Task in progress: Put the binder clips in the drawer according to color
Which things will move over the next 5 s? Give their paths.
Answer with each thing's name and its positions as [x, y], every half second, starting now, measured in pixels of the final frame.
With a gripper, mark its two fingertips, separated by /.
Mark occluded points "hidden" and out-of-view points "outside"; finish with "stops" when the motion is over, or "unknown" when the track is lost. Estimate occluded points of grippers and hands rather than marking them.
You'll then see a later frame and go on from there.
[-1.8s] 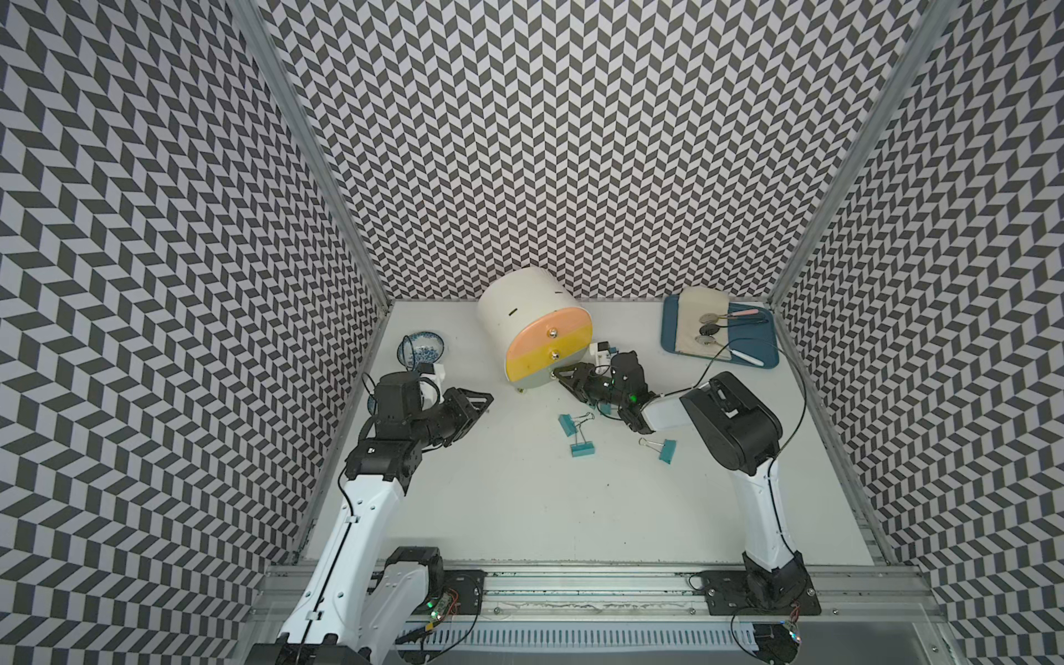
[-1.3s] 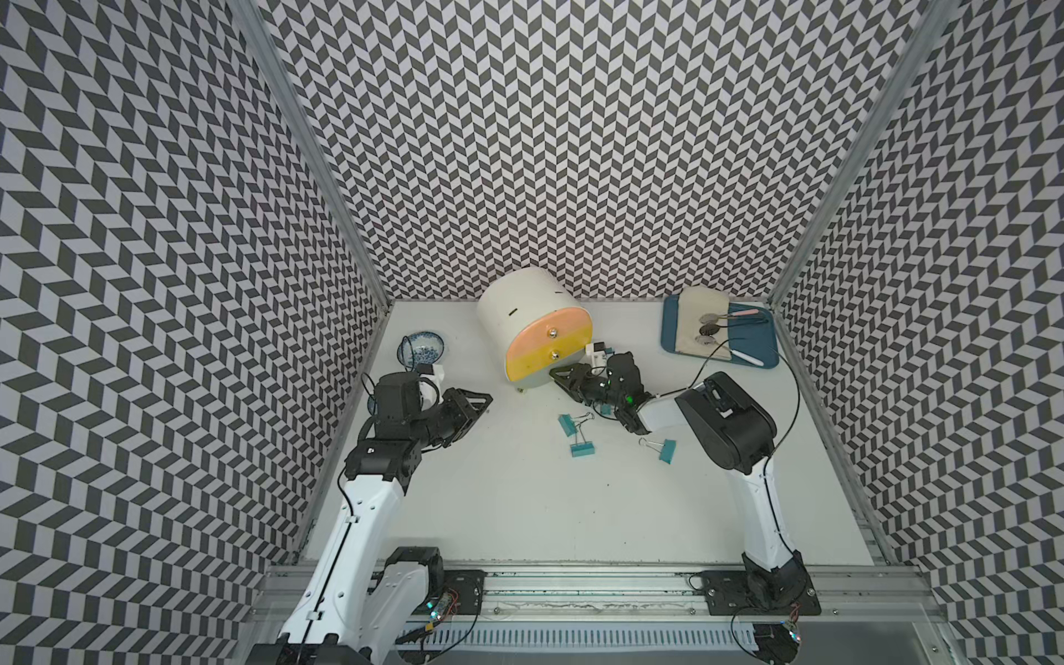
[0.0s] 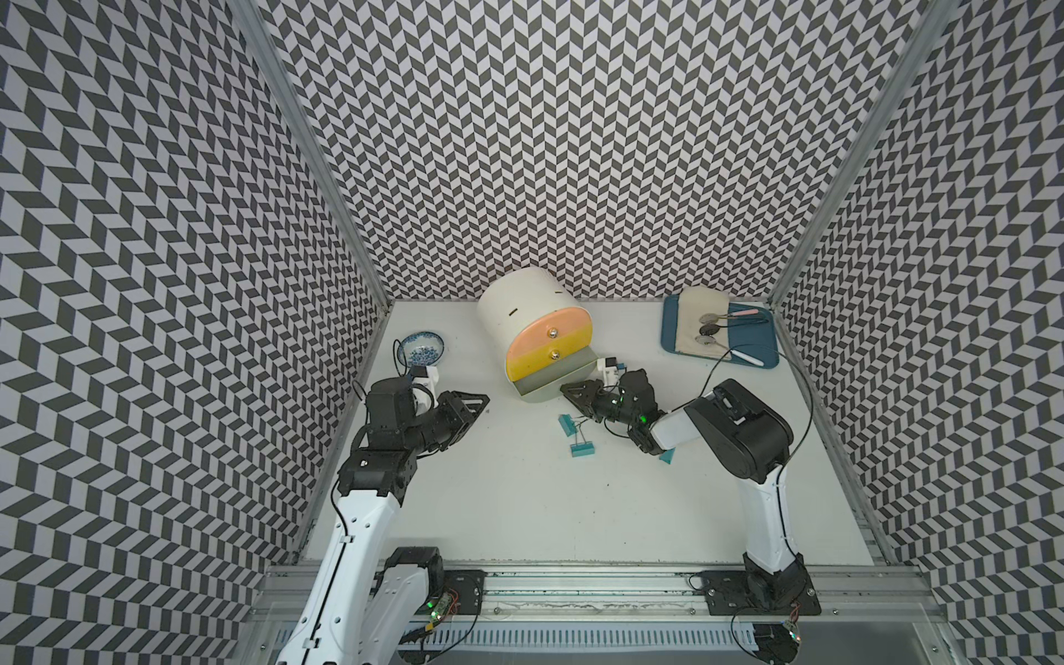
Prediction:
robot's right gripper: [561, 389]/[563, 393] [568, 400]/[571, 404] [565, 399]/[571, 408] [578, 398]/[592, 406] [627, 399]/[635, 403] [623, 396]/[633, 399] [648, 414]/[673, 422] [649, 421]/[676, 428] [637, 441]/[664, 446] [628, 462]/[661, 463] [625, 476]/[655, 471]

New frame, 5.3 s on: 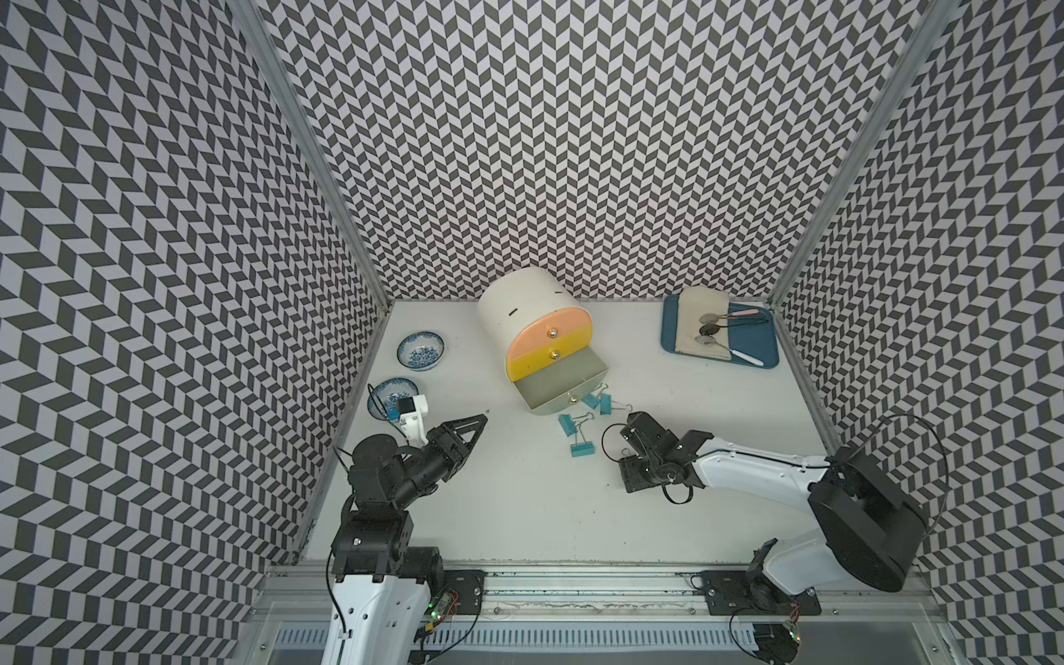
robot's left gripper: [481, 425]/[485, 417] [483, 426]/[487, 419] [490, 425]/[495, 415] [514, 422]/[520, 411] [517, 415]/[523, 405] [515, 413]/[521, 403] [508, 414]/[514, 404] [504, 415]/[511, 406] [502, 421]/[510, 412] [500, 426]/[508, 417] [499, 430]/[507, 420]
robot's right gripper: [623, 477]/[651, 470] [628, 476]/[649, 470] [606, 400]/[628, 398] [565, 379]/[583, 380] [541, 388]/[558, 389] [528, 383]/[550, 385] [528, 376]/[552, 377] [559, 395]/[587, 391] [566, 426]/[595, 419] [565, 451]/[596, 442] [569, 458]/[598, 451]

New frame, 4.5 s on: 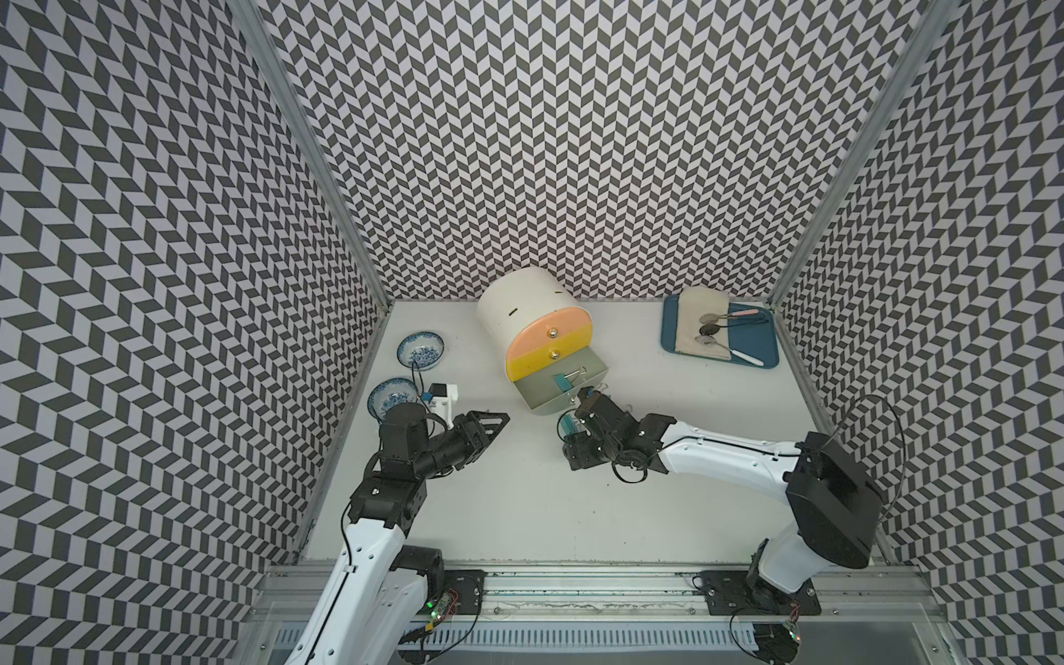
robot's left gripper: [500, 426]/[508, 417] [499, 430]/[507, 420] [499, 431]/[507, 421] [499, 435]/[507, 426] [500, 432]/[508, 422] [510, 425]/[518, 415] [529, 422]/[537, 412] [533, 410]/[542, 400] stops
robot's right gripper: [565, 451]/[596, 442] [569, 458]/[598, 451] [569, 456]/[595, 449] [573, 454]/[594, 448] [580, 451]/[600, 446] [607, 413]/[627, 412] [600, 365]/[619, 365] [583, 362]/[601, 362] [581, 364]/[605, 363] [598, 365]/[619, 366] [628, 390]/[629, 391]

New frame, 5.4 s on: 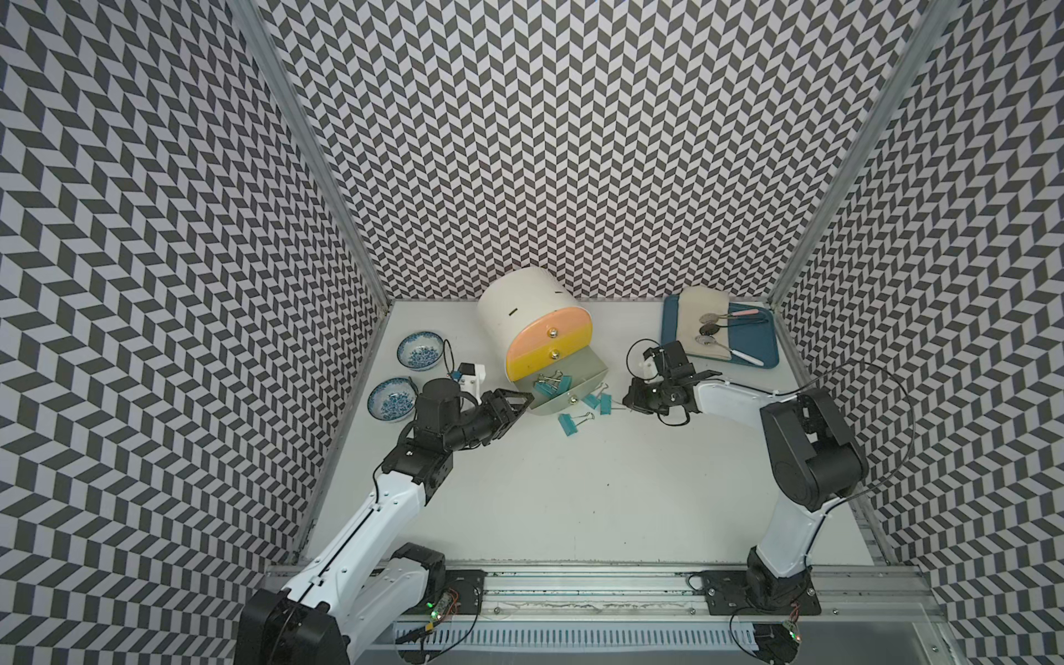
teal binder clip: [609, 406] [609, 406] [610, 408] [616, 426] [619, 461] [619, 463] [619, 465] [617, 462] [612, 457] stops
robot's left gripper: [524, 406]/[532, 397] [520, 407]/[528, 397] [519, 410]/[527, 400] [517, 409]/[525, 399] [513, 420]/[521, 411] [511, 429]/[518, 420] stops
robot's right gripper: [624, 401]/[625, 401] [621, 403]/[622, 404] [624, 403]/[625, 403] [635, 422]/[636, 423] [637, 464]/[638, 465] [628, 456]/[631, 456] [635, 482]/[637, 482] [636, 463]/[637, 463] [620, 440]/[621, 440] [609, 441]/[612, 441] [594, 441]/[619, 438]

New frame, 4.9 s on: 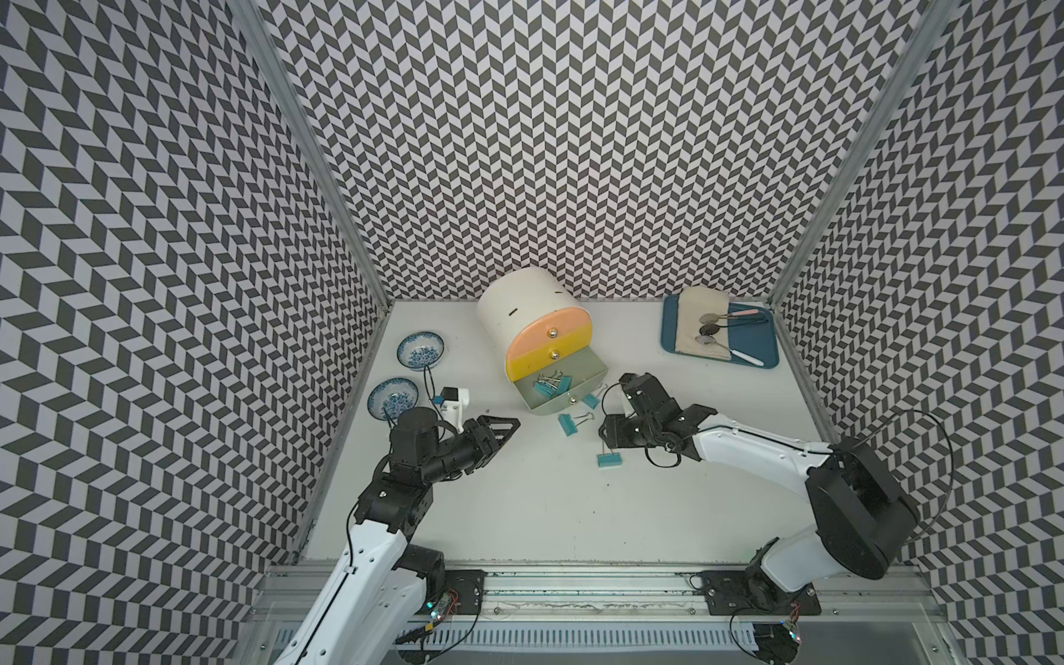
teal binder clip: [609, 456] hidden hidden hidden hidden hidden hidden [562, 386] stops
robot's left gripper: [510, 432]/[519, 422] [508, 437]/[516, 428] [508, 439]/[516, 430] [508, 439]/[516, 430] [513, 429]/[521, 418] [520, 404]/[527, 394] [525, 394]/[532, 384] [525, 394]/[533, 384] [517, 393]/[525, 383] stops
robot's right gripper: [599, 433]/[620, 433] [591, 457]/[624, 452] [596, 464]/[625, 459] [603, 464]/[623, 459] [612, 419]/[633, 417] [596, 363]/[616, 363] [585, 356]/[604, 356] [579, 352]/[604, 352] [622, 361]/[627, 363] [612, 373]/[613, 373] [608, 381]/[609, 382]

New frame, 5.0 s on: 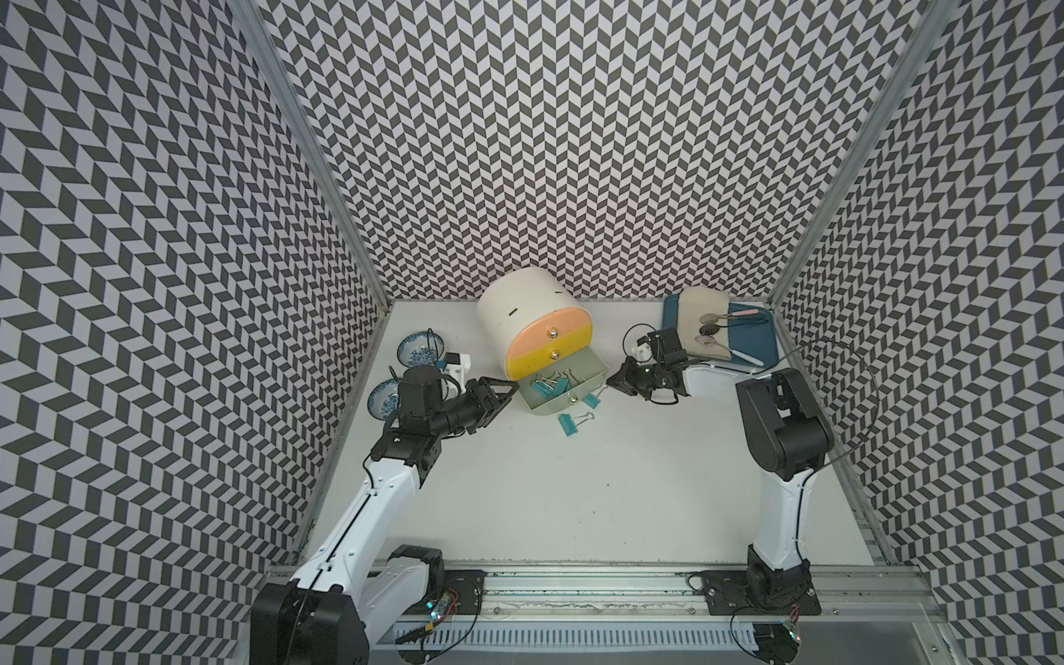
teal binder clip: [593, 399] [593, 399] [593, 399] [593, 399] [593, 399] [600, 414] [602, 433] [605, 452] stops
robot's left gripper: [510, 395]/[518, 385] [509, 396]/[516, 386] [508, 398]/[516, 388] [508, 401]/[515, 391] [506, 403]/[514, 393] [505, 403]/[512, 392] [503, 409]/[510, 399] [500, 416]/[507, 407] stops
robot's right gripper: [608, 381]/[609, 382] [606, 384]/[607, 384] [605, 385]/[606, 385] [603, 380]/[604, 381] [601, 383]/[602, 384] [616, 405]/[617, 406] [624, 444]/[625, 445] [619, 472]/[622, 473] [595, 448]/[623, 442] [596, 465]/[624, 455] [585, 481]/[612, 469]

